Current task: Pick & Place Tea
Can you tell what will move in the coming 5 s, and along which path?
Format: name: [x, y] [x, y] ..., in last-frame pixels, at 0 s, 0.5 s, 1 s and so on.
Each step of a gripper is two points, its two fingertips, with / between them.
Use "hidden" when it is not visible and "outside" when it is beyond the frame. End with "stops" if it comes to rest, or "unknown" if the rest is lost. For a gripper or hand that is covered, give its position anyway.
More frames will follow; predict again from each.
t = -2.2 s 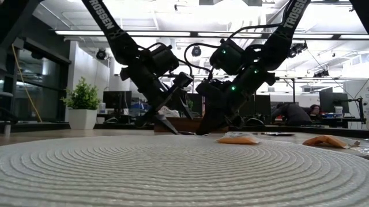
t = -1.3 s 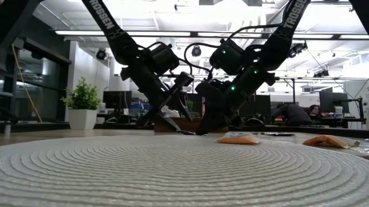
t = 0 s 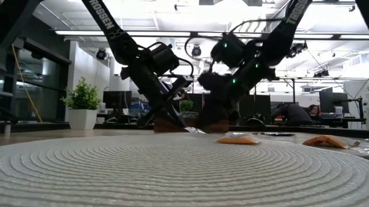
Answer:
silver tea packet: [195, 131] [199, 126] [202, 103] [199, 81] [197, 81] [196, 90] [195, 98] [191, 107] [189, 111] [189, 111] [189, 115]
robot's left gripper: [186, 129]/[186, 129] [191, 124]/[191, 124] [195, 97]/[195, 97] [195, 69]/[195, 69] [192, 83]/[192, 83] [191, 84]/[191, 84] [191, 95]/[191, 95] [187, 101]/[187, 101] [185, 108]/[185, 108] [185, 107]/[185, 107] [185, 108]/[189, 105]
robot's right gripper: [195, 124]/[195, 125] [214, 85]/[215, 86] [229, 64]/[230, 65] [233, 58]/[234, 60] [233, 39]/[233, 41] [232, 40]/[233, 42] [232, 39]/[232, 41] stops

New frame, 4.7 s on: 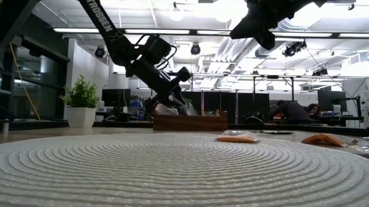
robot's left gripper: [185, 107]/[187, 106] [187, 104]/[191, 100] [200, 75]/[202, 70] [214, 34]/[214, 29] [223, 28]/[223, 22] [229, 27]/[228, 22] outside outside outside [131, 21]/[131, 15] [132, 22]/[131, 16]
robot's right gripper: [231, 37]/[231, 39] [231, 37]/[231, 39] [235, 48]/[236, 49] [240, 57]/[241, 58] [258, 43]/[259, 44] [284, 71]/[285, 72] [282, 102]/[291, 103] [274, 111]/[289, 113] [273, 118]/[286, 120] [274, 125]/[288, 128] [272, 130]/[286, 133]

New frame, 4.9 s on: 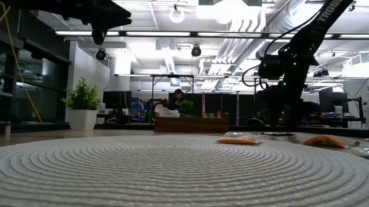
dark foil tea packet: [278, 135] [278, 135] [279, 134] [280, 134] [282, 134] [281, 134] [268, 117] [245, 98] [215, 79] [202, 91] [191, 101]
robot's right gripper: [272, 130]/[286, 133] [272, 131]/[286, 134] [274, 137]/[289, 140] [279, 139]/[289, 140] [285, 140]/[287, 140] [283, 136]/[283, 136] [273, 116]/[273, 116] [245, 87]/[245, 87] [219, 76]/[219, 76] [206, 89]/[206, 89] [195, 98]/[195, 98]

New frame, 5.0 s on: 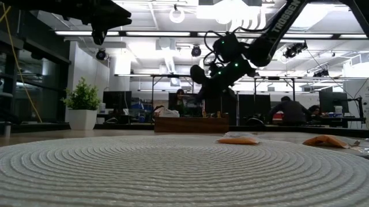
dark foil tea packet: [191, 101] [189, 108] [190, 108] [189, 114] [189, 114] [190, 117] stops
robot's right gripper: [195, 98]/[195, 98] [197, 105]/[197, 105] [198, 107]/[198, 107] [196, 112]/[196, 112] [193, 109]/[194, 110] [191, 109]/[196, 112] [194, 101]/[200, 104] [212, 87]/[217, 91] [232, 95]/[235, 99] [242, 107]/[248, 111] [256, 128]/[264, 131]

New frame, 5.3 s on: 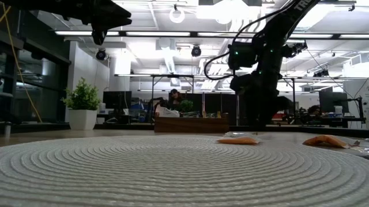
tan and orange tea packet: [240, 135] [240, 135] [240, 135] [240, 135] [240, 135] [240, 135] [240, 135] [240, 135] [240, 135] [238, 130] [230, 118]
robot's right gripper: [250, 126]/[259, 130] [247, 125]/[262, 131] [243, 126]/[258, 131] [243, 127]/[259, 132] [244, 133]/[261, 139] [239, 133]/[256, 142] [243, 134]/[257, 142] [249, 137]/[257, 141] [254, 140]/[256, 141] [252, 136]/[252, 136] [243, 112]/[243, 112]

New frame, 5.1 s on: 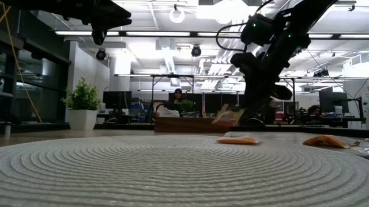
tan and orange tea packet: [229, 116] [224, 101] [218, 92] [211, 83] [205, 98] [210, 105] [213, 112] [214, 115] [214, 116] [214, 118] [214, 121]
robot's right gripper: [242, 107]/[242, 107] [235, 82]/[235, 82] [227, 58]/[227, 58] [221, 72]/[221, 72] [213, 93]/[213, 93] [216, 100]/[216, 100] [222, 105]/[222, 105] stops

